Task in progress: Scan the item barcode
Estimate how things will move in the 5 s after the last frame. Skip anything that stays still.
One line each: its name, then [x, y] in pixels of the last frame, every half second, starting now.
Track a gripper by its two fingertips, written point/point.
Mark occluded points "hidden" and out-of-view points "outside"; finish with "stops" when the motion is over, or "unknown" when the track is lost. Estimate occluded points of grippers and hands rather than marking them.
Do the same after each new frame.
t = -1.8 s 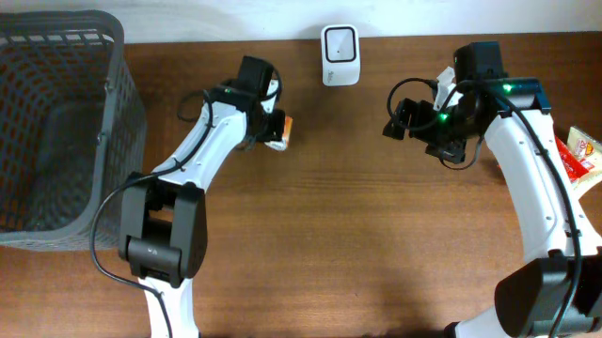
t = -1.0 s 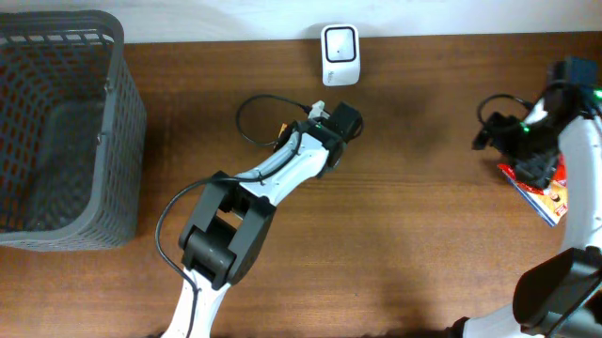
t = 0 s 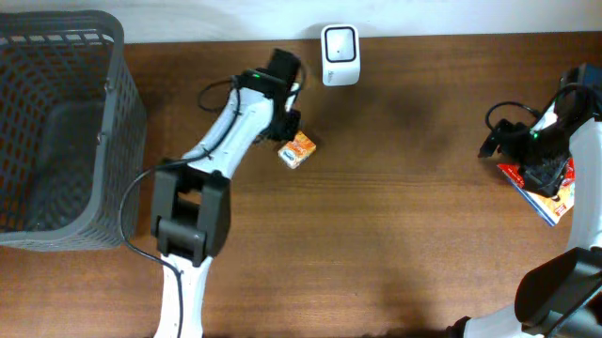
small orange and white pack: [297, 149] [311, 159] [325, 166] [332, 170] hidden [338, 163] [344, 167] [349, 162] [353, 157] [352, 154] [349, 151]
robot's left gripper: [278, 134]/[280, 134] [294, 152]/[298, 153] [317, 159]/[319, 160] [329, 163]/[342, 170] [336, 173]/[347, 182] [335, 175]/[335, 175] [353, 170]/[353, 170] [336, 146]/[336, 146] [358, 151]/[358, 151] [348, 155]/[352, 155] [336, 141]/[343, 141]

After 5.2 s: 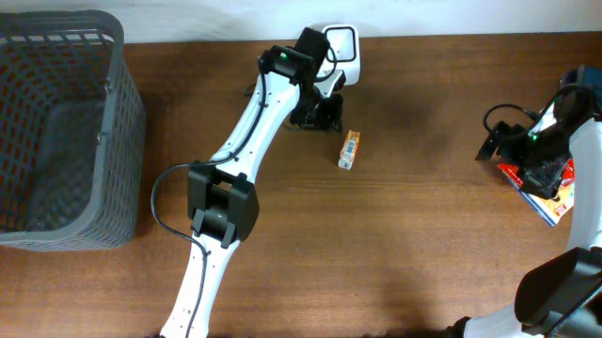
small orange and white pack: [349, 149] [349, 149] [349, 149] [347, 149] [340, 148] [332, 148] stops
robot's left gripper: [331, 128]/[341, 129] [247, 94]/[291, 98] [264, 104]/[291, 106] [346, 124]/[346, 124] [379, 154]/[379, 154] [342, 135]/[342, 135] [263, 102]/[298, 107] [229, 95]/[272, 97] stops
robot's right gripper: [478, 159]/[519, 187] [476, 151]/[516, 180] [469, 150]/[507, 179] [469, 150]/[507, 179] [469, 150]/[507, 179] [469, 150]/[507, 179] [469, 150]/[507, 179] [460, 126]/[492, 155] [371, 124]/[391, 135] [329, 148]/[345, 156] [337, 153]/[337, 153]

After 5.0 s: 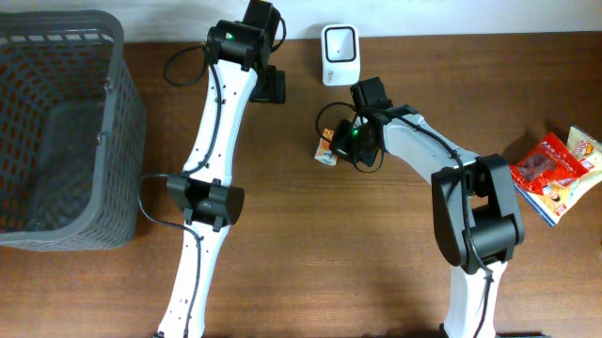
small orange and white pack: [328, 147] hidden hidden hidden hidden hidden [582, 182] [593, 233] [593, 233] hidden hidden
robot's left gripper: [228, 95]/[272, 97] [228, 95]/[272, 97] [228, 95]/[272, 97] [221, 95]/[265, 95] [221, 95]/[265, 95] [223, 96]/[267, 96] [225, 113]/[268, 114] [229, 114]/[272, 115] [243, 104]/[286, 104] [275, 98]/[325, 109] [205, 142]/[268, 150]
robot's right gripper: [337, 153]/[337, 153] [380, 67]/[381, 67] [376, 24]/[376, 24] [355, 35]/[356, 35] [370, 41]/[370, 40] [532, 99]/[532, 99] outside outside [591, 151]/outside [514, 196]/[574, 223] [483, 204]/[535, 224]

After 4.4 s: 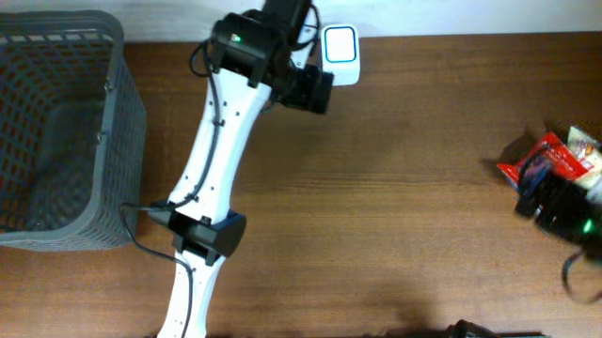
robot's left gripper: [275, 92]/[324, 102] [216, 124]/[277, 134] [210, 181]/[267, 188] [212, 185]/[269, 192] stops
robot's right gripper: [522, 184]/[579, 211] [484, 207]/[536, 228] [482, 200]/[534, 221] [477, 195]/[525, 217] [437, 181]/[487, 184] [418, 194]/[472, 185] [408, 212]/[456, 201] [419, 205]/[469, 197] [420, 202]/[469, 196] [420, 206]/[468, 202] [420, 206]/[468, 202]

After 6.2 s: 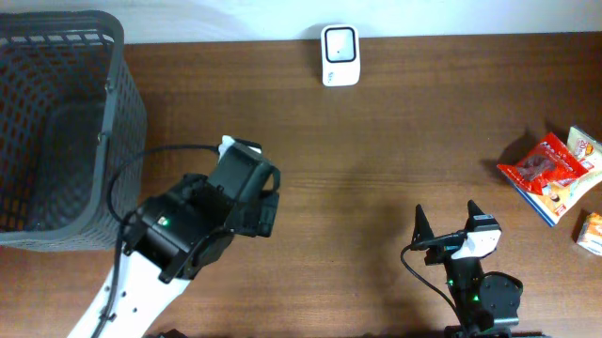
robot's left gripper: [205, 187]/[261, 199] [191, 187]/[241, 203] [176, 220]/[227, 232] [163, 222]/[213, 227] [153, 210]/[205, 214] [146, 215]/[196, 211] [161, 212]/[211, 213] [158, 212]/[209, 214] [148, 215]/[199, 212] stops

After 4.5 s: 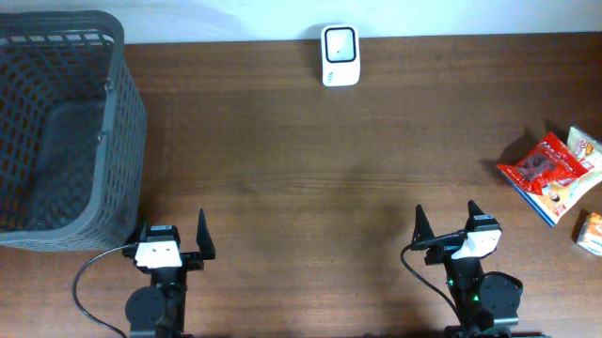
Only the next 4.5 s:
robot's right gripper: [421, 206]/[469, 202] [421, 206]/[469, 202] [421, 206]/[469, 202] [421, 206]/[469, 202] [425, 206]/[476, 202] stops

